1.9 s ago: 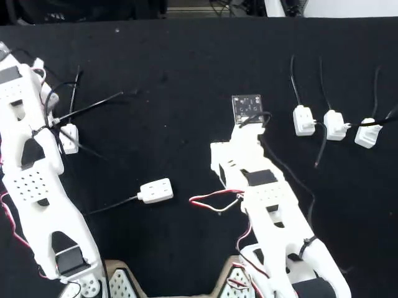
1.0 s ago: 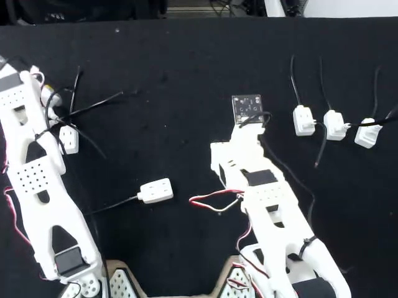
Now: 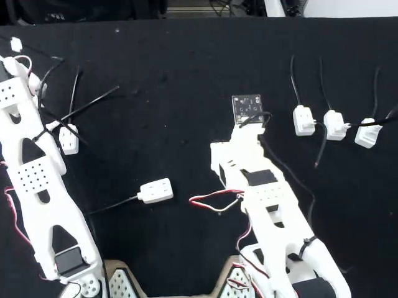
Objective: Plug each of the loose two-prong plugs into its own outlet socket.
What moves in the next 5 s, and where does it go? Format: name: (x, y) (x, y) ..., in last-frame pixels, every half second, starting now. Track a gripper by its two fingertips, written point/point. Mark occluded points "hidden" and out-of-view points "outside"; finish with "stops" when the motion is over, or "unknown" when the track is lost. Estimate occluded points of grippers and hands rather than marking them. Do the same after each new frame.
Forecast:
left gripper: (40, 104)/(29, 110) (85, 109)/(70, 113) (123, 117)/(105, 118) (135, 138)/(116, 138) (146, 159)/(127, 159) (152, 172)/(133, 171) stops
right gripper: (231, 163)/(243, 161) (238, 161)/(249, 160) (242, 161)/(253, 160) (232, 163)/(243, 162) (222, 165)/(233, 164) (213, 167)/(224, 165) (203, 169)/(215, 167) (228, 157)/(238, 153) (242, 166)/(244, 156) (238, 201)/(240, 191) (239, 203)/(242, 192)

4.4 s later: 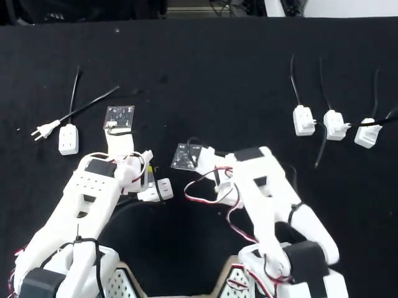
left gripper: (150, 175)/(132, 174) (151, 175)/(132, 174) (151, 175)/(132, 174) (151, 175)/(132, 174) (145, 170)/(125, 170) (142, 160)/(117, 164) (141, 160)/(117, 160) (139, 159)/(115, 159) (137, 153)/(109, 158) (141, 154)/(112, 160) (149, 160)/(121, 163)
right gripper: (238, 201)/(240, 191) (239, 202)/(241, 192) (240, 204)/(243, 193) (241, 205)/(244, 194) (228, 199)/(232, 189) (198, 200)/(203, 190) (176, 202)/(182, 192) (184, 197)/(190, 188) (202, 189)/(209, 181) (211, 187)/(219, 179) (213, 188)/(221, 180)

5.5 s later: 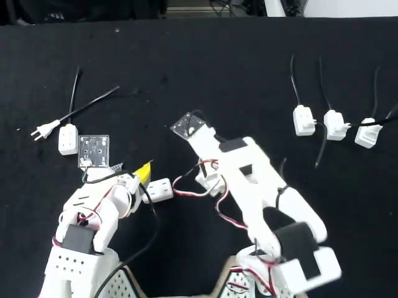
left gripper: (151, 161)/(123, 164) (150, 169)/(126, 162) (152, 175)/(134, 164) (150, 172)/(129, 163) (147, 169)/(124, 162) (137, 169)/(120, 167) (128, 168)/(116, 172) (118, 167)/(106, 173) stops
right gripper: (214, 188)/(222, 179) (174, 198)/(181, 189) (175, 199)/(181, 191) (178, 200)/(184, 191) (181, 201)/(187, 192) (172, 195)/(180, 187) (164, 189)/(173, 183) (162, 188)/(172, 182) stops

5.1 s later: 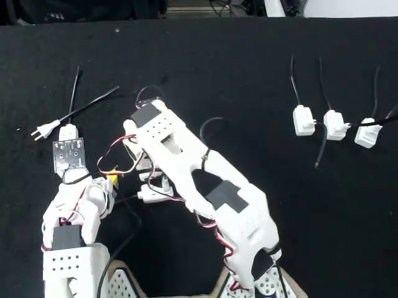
white outlet socket with black cord: (155, 191) (155, 191) (154, 190) (159, 187) (161, 187) (162, 188) (161, 187) (174, 173) (233, 130) (262, 121) (264, 121)
white two-prong plug with black cord: (165, 184) (166, 184) (164, 183) (170, 182) hidden hidden hidden (181, 189) (224, 148) (248, 136) (250, 137)
left gripper: (116, 168)/(103, 173) (116, 168)/(103, 173) (113, 169)/(101, 173) (99, 167)/(87, 173) (79, 164)/(68, 173) (73, 163)/(63, 173) stops
right gripper: (160, 186)/(171, 182) (160, 186)/(172, 183) (159, 184)/(170, 180) (164, 185)/(174, 179) (167, 189)/(173, 180) (171, 193)/(172, 182) (168, 194)/(170, 183) (176, 183)/(181, 173) (229, 141)/(242, 137) (256, 130)/(274, 127) (256, 127)/(274, 125)

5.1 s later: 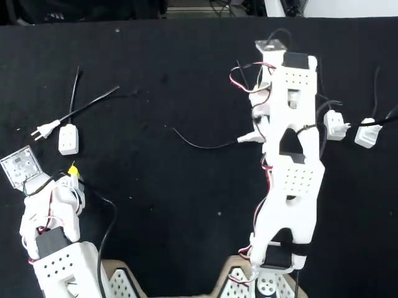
white outlet socket with black cord: (264, 120) (264, 120) (271, 121) (277, 120) (283, 119) (285, 119) (285, 119) (281, 120) (260, 124) (254, 127) (255, 127)
white two-prong plug with black cord: (250, 137) (250, 137) (266, 139) (272, 137) (278, 135) (280, 135) (280, 135) (275, 137) (249, 142) (242, 146) (244, 146)
right gripper: (256, 126)/(274, 124) (253, 128)/(269, 121) (264, 132)/(278, 123) (270, 130)/(284, 121) (277, 129)/(290, 119) (279, 129)/(292, 118) (279, 129)/(292, 117) (275, 131)/(289, 121) (255, 133)/(269, 125) (248, 135)/(264, 129) (249, 136)/(265, 129)

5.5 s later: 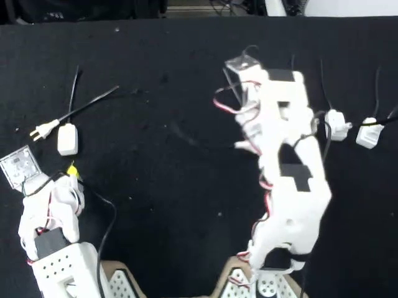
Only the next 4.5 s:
white outlet socket with black cord: (256, 128) (263, 134) stops
white two-prong plug with black cord: (246, 145) (256, 150) stops
white outlet socket with black cord: (68, 139) (68, 139) (68, 139) (68, 139) (68, 139) (68, 139) (68, 139) (66, 139) (67, 140) (78, 142)
left gripper: (73, 163)/(62, 173) (72, 161)/(61, 172) (72, 160)/(61, 172) (69, 157)/(57, 168) (62, 149)/(46, 156) (63, 137)/(41, 141) (72, 130)/(49, 134) (76, 131)/(54, 135) (77, 136)/(59, 137) (90, 136)/(71, 137)
right gripper: (250, 137)/(266, 129) (258, 142)/(273, 132) (262, 139)/(279, 130) (210, 176)/(223, 164) (190, 192)/(202, 180) stops

